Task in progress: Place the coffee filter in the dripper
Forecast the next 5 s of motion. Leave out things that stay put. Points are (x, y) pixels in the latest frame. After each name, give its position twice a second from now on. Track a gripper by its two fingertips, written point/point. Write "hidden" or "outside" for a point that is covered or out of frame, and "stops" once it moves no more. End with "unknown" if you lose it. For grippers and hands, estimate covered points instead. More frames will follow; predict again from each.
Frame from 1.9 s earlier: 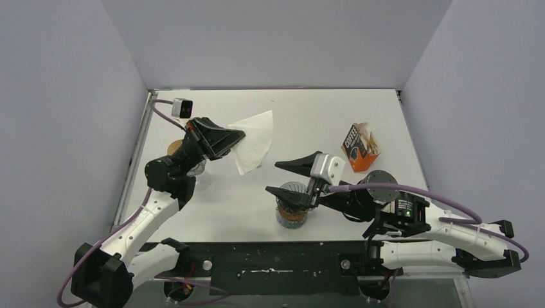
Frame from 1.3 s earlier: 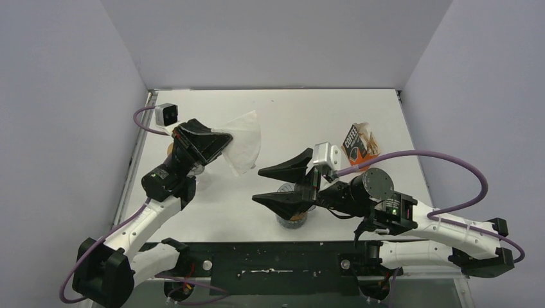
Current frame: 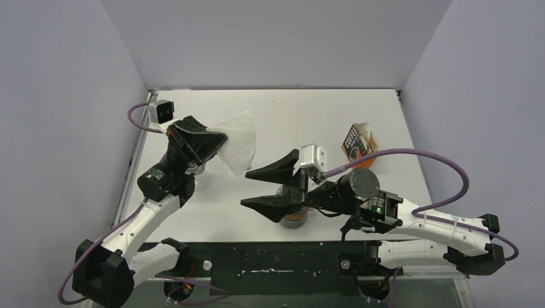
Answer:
white paper coffee filter: (236, 142) (238, 145) (239, 147) (241, 150) (240, 152) (239, 153) (257, 148) (272, 147) hidden hidden hidden
robot's left gripper: (227, 132)/(226, 133) (227, 134)/(226, 135) (229, 136)/(227, 137) (232, 142)/(231, 143) (233, 146)/(232, 147) (237, 146)/(230, 154) (250, 141)/(243, 157) (258, 146)/(259, 153) (239, 141)/(250, 149) (247, 148)/(257, 157) (267, 158)/(276, 171)
robot's right gripper: (241, 199)/(245, 174) (240, 196)/(245, 170) (240, 191)/(246, 165) (241, 181)/(249, 157) (236, 168)/(240, 159) (238, 162)/(240, 159) (254, 158)/(256, 155) (279, 151)/(281, 148) (293, 156)/(294, 153) (297, 175)/(297, 173) (296, 185)/(296, 182)

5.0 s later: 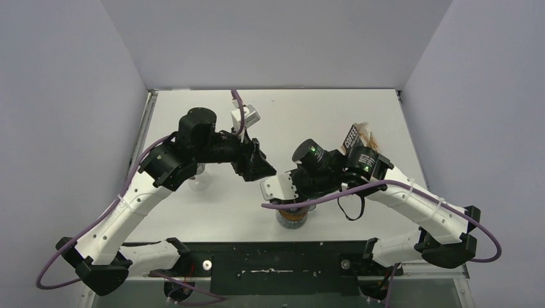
robot's left gripper: (267, 158)/(276, 170) (275, 166)/(284, 180) (279, 169)/(290, 184) (282, 169)/(293, 184) (283, 170)/(295, 185) (285, 170)/(296, 186) (282, 172)/(294, 188) (279, 168)/(292, 184) (275, 165)/(289, 180) (280, 171)/(293, 187) (280, 172)/(293, 187)

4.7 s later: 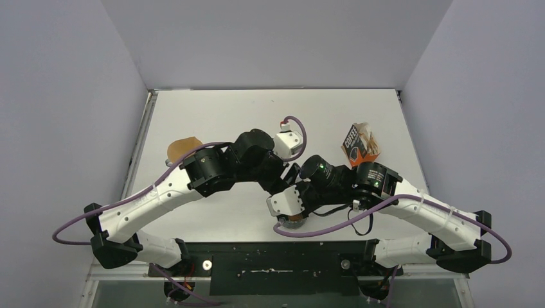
robot's left gripper: (281, 173)/(294, 188) (279, 172)/(292, 187) (277, 171)/(290, 188) (279, 172)/(292, 188) (285, 177)/(291, 186) (290, 182)/(290, 183) (294, 180)/(295, 181) (294, 188)/(295, 189) stops
robot's right gripper: (299, 192)/(298, 189) (299, 192)/(298, 189) (298, 190)/(297, 188) (297, 191)/(296, 189) (296, 190)/(295, 188) (298, 194)/(297, 191) (302, 203)/(301, 200) (304, 204)/(301, 198) (305, 199)/(303, 188) (308, 184)/(310, 179) (305, 184)/(307, 182)

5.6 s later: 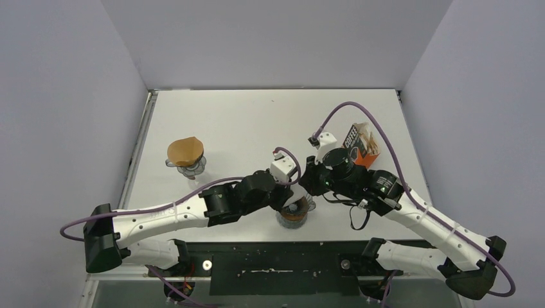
robot's left gripper: (292, 191)/(293, 192) (293, 189)/(294, 190) (292, 192)/(293, 193) (291, 192)/(292, 192) (293, 191)/(294, 191) (286, 191)/(294, 193) (274, 184)/(283, 185) (265, 184)/(274, 185) stops
robot's right gripper: (299, 182)/(301, 181) (296, 189)/(298, 189) (295, 196)/(297, 196) (293, 199)/(295, 199) (294, 199)/(296, 199) (294, 199)/(297, 199) (289, 203)/(295, 202) stops

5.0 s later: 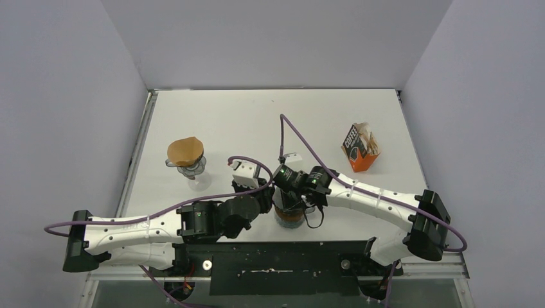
robot's left gripper: (264, 185)/(273, 187) (266, 186)/(275, 188) (271, 185)/(280, 188) (275, 189)/(279, 190) (277, 190)/(279, 191) (277, 190)/(280, 191) (278, 189)/(283, 191) (272, 187)/(282, 190) stops
robot's right gripper: (286, 204)/(293, 203) (288, 203)/(291, 203) (289, 203)/(292, 202) (289, 203)/(292, 202) (287, 201)/(292, 200) (287, 196)/(292, 195) (289, 191)/(296, 190) (294, 188)/(301, 188) (296, 191)/(302, 190) (297, 194)/(303, 193) (299, 195)/(303, 195)

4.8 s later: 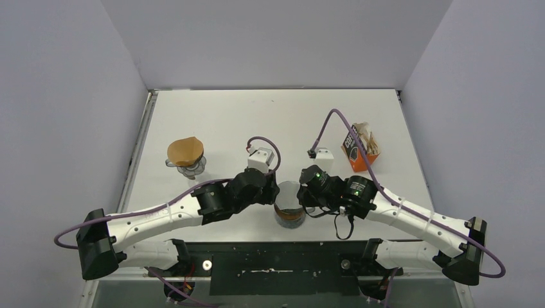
white paper coffee filter: (289, 197) (289, 197) (289, 197) (290, 197) (290, 197) (290, 197) (290, 195) (288, 191) (282, 178) (276, 157) (273, 140)
glass dripper with brown collar: (290, 205) (290, 205) (290, 205) (290, 205) (290, 205) (290, 205) (290, 204) (288, 200) (282, 188) (276, 168) (273, 152)
robot's left gripper: (270, 186)/(278, 189) (271, 187)/(278, 189) (268, 185)/(281, 190) (262, 172)/(278, 178) (247, 165)/(264, 171) (240, 165)/(258, 171) (237, 165)/(255, 171) (235, 164)/(254, 170) stops
robot's right gripper: (298, 195)/(303, 195) (299, 195)/(304, 195) (296, 190)/(302, 190) (307, 177)/(314, 178) (327, 195)/(329, 195) (315, 215)/(316, 216) (299, 221)/(300, 222) (292, 219)/(294, 219) (286, 207)/(287, 208) (277, 184)/(278, 185) (278, 168)/(279, 169)

